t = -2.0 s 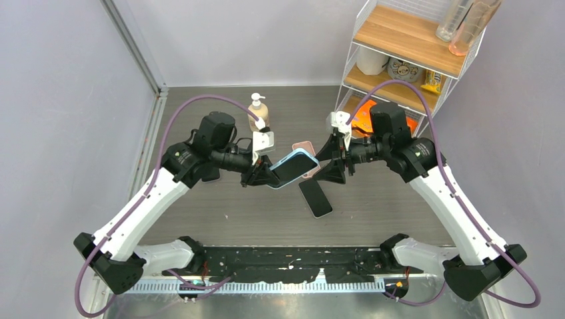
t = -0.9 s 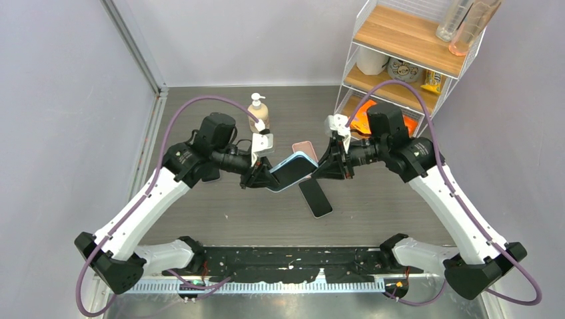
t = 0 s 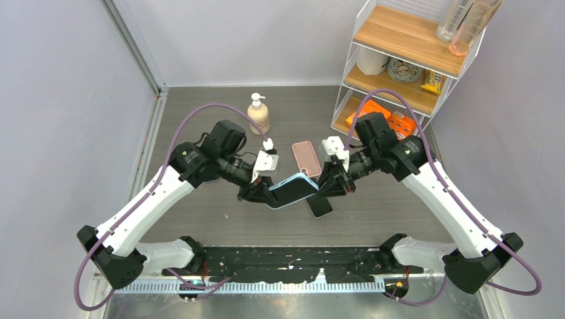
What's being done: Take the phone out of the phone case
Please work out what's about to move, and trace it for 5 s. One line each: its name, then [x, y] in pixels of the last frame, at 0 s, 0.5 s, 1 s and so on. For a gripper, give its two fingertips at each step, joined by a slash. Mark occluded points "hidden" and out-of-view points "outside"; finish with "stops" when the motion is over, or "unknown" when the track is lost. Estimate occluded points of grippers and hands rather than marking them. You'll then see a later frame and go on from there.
light blue phone case: [292, 190] [292, 195] [292, 188] [291, 175] [290, 170] stops
black phone with blue edges: [292, 191] [292, 197] [292, 192] [291, 179] [290, 172] stops
robot's left gripper: [278, 200]/[277, 204] [279, 205]/[277, 209] [278, 201]/[277, 205] [274, 185]/[274, 190] [273, 176]/[273, 180] [277, 182]/[277, 186] [278, 180]/[278, 184] [279, 178]/[279, 182] [280, 178]/[280, 182] [282, 176]/[283, 180] [281, 169]/[283, 181]
robot's right gripper: [313, 195]/[312, 191] [314, 197]/[312, 193] [311, 185]/[310, 182] [303, 167]/[304, 165] [317, 177]/[321, 153] [319, 183]/[319, 158] [318, 183]/[316, 161] [318, 184]/[316, 162] [313, 182]/[311, 163] [302, 176]/[301, 161] [300, 170]/[300, 167]

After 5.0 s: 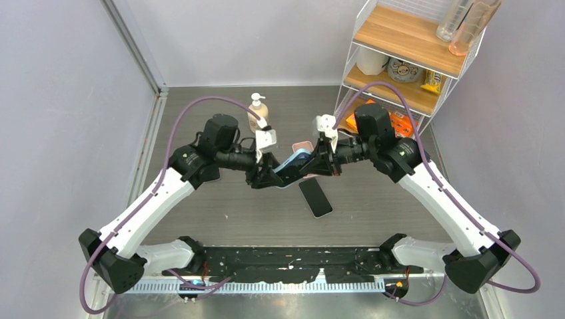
light blue phone case: [292, 167] [295, 175] [296, 176] [296, 176] [297, 177] [299, 179] [300, 177] [301, 175] [285, 169] [274, 161] [276, 158]
black phone with blue edges: [294, 170] [296, 176] [296, 177] [297, 177] [298, 178] [300, 181] [302, 181] [304, 181] [310, 174] [314, 168] [316, 170]
robot's left gripper: [281, 168]/[283, 182] [284, 141]/[290, 163] [297, 140]/[305, 153] [302, 144]/[310, 155] [304, 147]/[312, 158] [305, 151]/[312, 163] [310, 158]/[315, 170] [313, 168]/[314, 169] [275, 153]/[277, 153] [270, 150]/[272, 149] [271, 146]/[274, 144]
robot's right gripper: [301, 170]/[300, 167] [307, 177]/[307, 175] [307, 178]/[307, 175] [307, 177]/[307, 175] [308, 177]/[308, 174] [311, 180]/[311, 177] [313, 183]/[314, 181] [314, 182]/[315, 179] [321, 167]/[322, 164] [324, 169]/[325, 166] [326, 170]/[327, 167]

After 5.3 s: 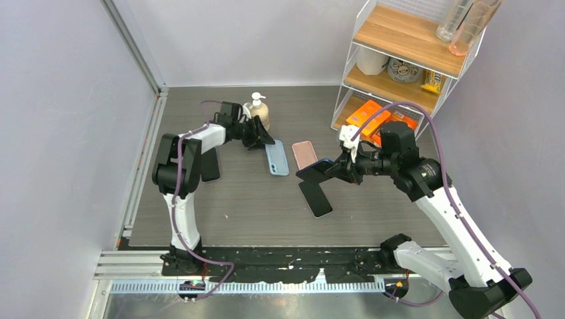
black phone with blue edges: [317, 171] [315, 178] [304, 190] [294, 197] [290, 196] [289, 195] [288, 197] [285, 200] [283, 201] stops
robot's left gripper: [268, 146]/[274, 142] [251, 148]/[267, 142] [244, 154]/[259, 159] [261, 178]/[269, 193] [280, 183]/[285, 192] [291, 188]/[292, 189] [284, 194]/[284, 195] [282, 195]/[283, 195] [282, 195]/[283, 194] [275, 195]/[283, 191] [260, 189]/[277, 183]
robot's right gripper: [326, 171]/[327, 169] [325, 176]/[326, 174] [311, 190]/[311, 187] [296, 192]/[296, 190] [293, 192]/[292, 190] [298, 190]/[298, 184] [306, 186]/[310, 162] [334, 153]/[351, 130] [336, 162]/[353, 141] stops

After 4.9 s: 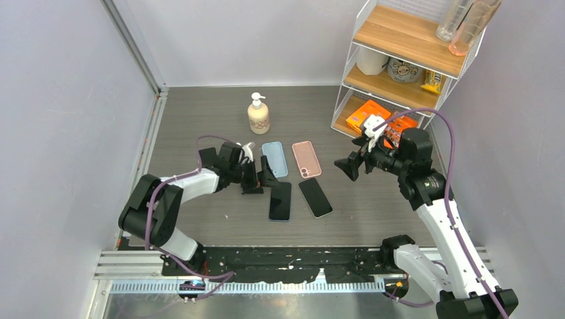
robot's left gripper: [263, 190]/[279, 184] [249, 175]/[267, 171] [204, 154]/[229, 153] [197, 166]/[220, 163] [199, 168]/[222, 163] [198, 169]/[221, 165] [201, 170]/[224, 165] [204, 166]/[228, 164] [194, 147]/[216, 155] [199, 156]/[216, 166] [195, 157]/[212, 163]
robot's right gripper: [336, 162]/[353, 141] [336, 162]/[353, 141] [335, 167]/[351, 147] [334, 169]/[350, 149] stops

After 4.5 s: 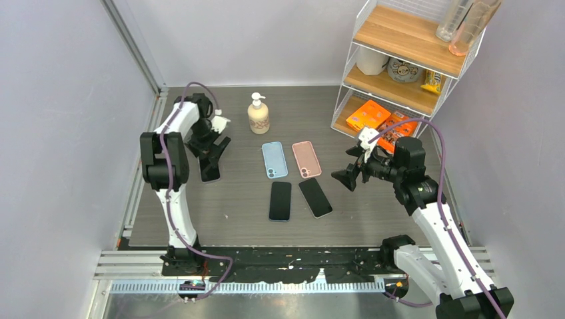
robot's left gripper: [198, 157]/[216, 166] [195, 157]/[212, 164] [195, 160]/[212, 165] [199, 163]/[215, 168] [203, 166]/[217, 176] [207, 162]/[219, 177] [211, 158]/[225, 172] [211, 158]/[229, 169] [214, 157]/[236, 158] [214, 167]/[236, 163] [209, 175]/[231, 165]

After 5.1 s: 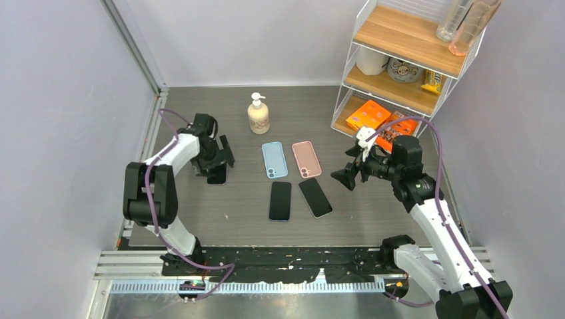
small black phone: [217, 167] [217, 167] [217, 167] [217, 167] [217, 167] [217, 167] [217, 167] [217, 167] [219, 169] [224, 173] [228, 174]
robot's left gripper: [209, 174]/[231, 165] [204, 175]/[226, 166] [205, 173]/[228, 166] [210, 169]/[231, 166] [208, 169]/[230, 167] [200, 144]/[222, 146] [191, 131]/[210, 141] [189, 141]/[206, 155] [194, 144]/[209, 160] [200, 148]/[212, 166] [208, 150]/[214, 172]

